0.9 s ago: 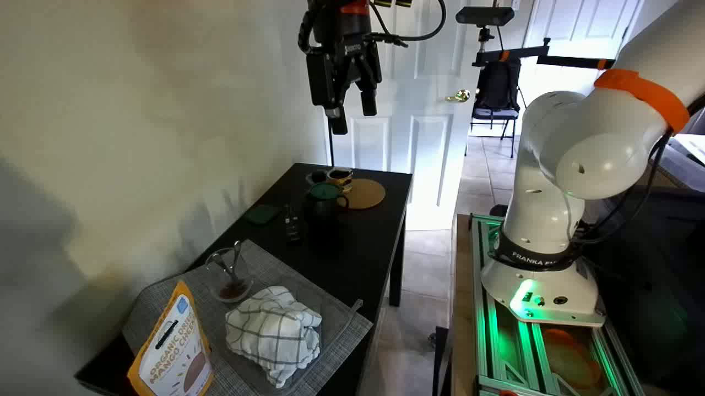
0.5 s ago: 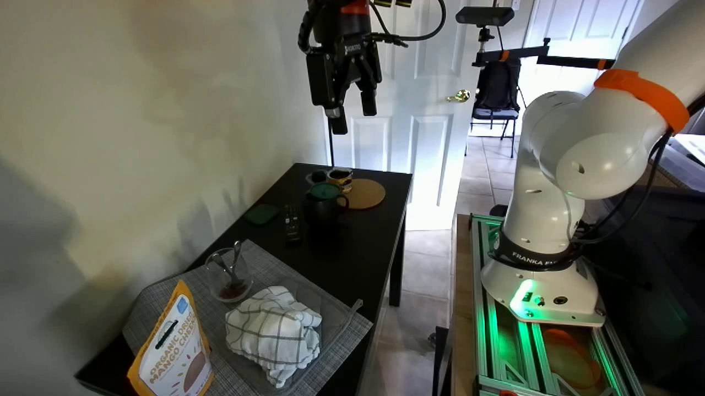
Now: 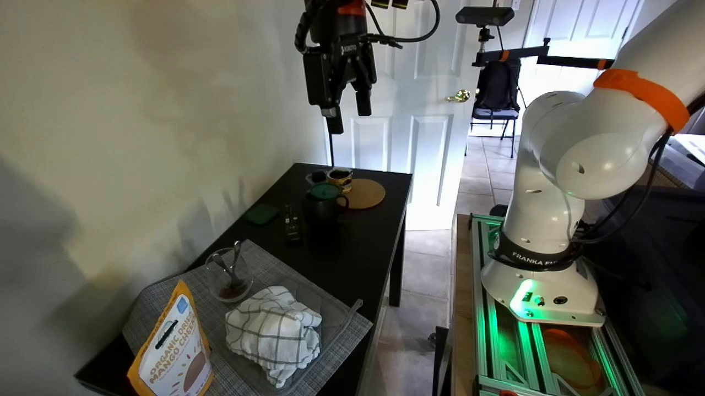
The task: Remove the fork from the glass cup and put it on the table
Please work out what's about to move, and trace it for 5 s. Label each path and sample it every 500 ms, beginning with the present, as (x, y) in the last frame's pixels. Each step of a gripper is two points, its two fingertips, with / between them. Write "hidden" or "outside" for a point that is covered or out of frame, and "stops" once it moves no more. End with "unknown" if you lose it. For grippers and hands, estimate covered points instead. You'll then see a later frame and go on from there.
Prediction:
metal fork: (235, 265) (235, 265) (235, 265) (235, 265) (235, 265) (235, 265) (235, 265) (235, 265) (235, 265) (230, 260) (221, 251)
gripper: (364, 116)/(338, 133) (333, 111)/(324, 118) (328, 137)/(326, 140) (322, 137)/(319, 141) (275, 174)/(276, 188) (246, 217)/(260, 229) (231, 217)/(247, 231) (219, 229)/(238, 247) (229, 238)/(241, 250) (237, 243)/(238, 244) (233, 238)/(235, 239)

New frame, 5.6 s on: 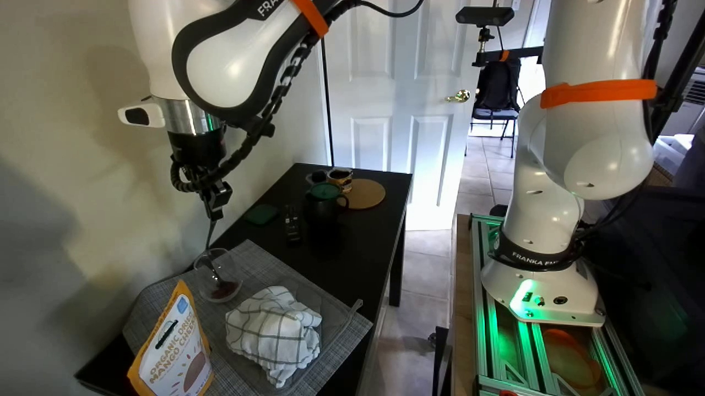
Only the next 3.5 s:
metal fork: (209, 239) (220, 222) (235, 207) (276, 207) (294, 228) (299, 240) (314, 256) (321, 268)
gripper: (215, 215)/(216, 217) (214, 206)/(216, 208) (238, 186)/(239, 189) (282, 191)/(281, 194) (300, 222)/(300, 224) (306, 221)/(307, 223) (301, 224)/(308, 239) (257, 214)/(265, 239)

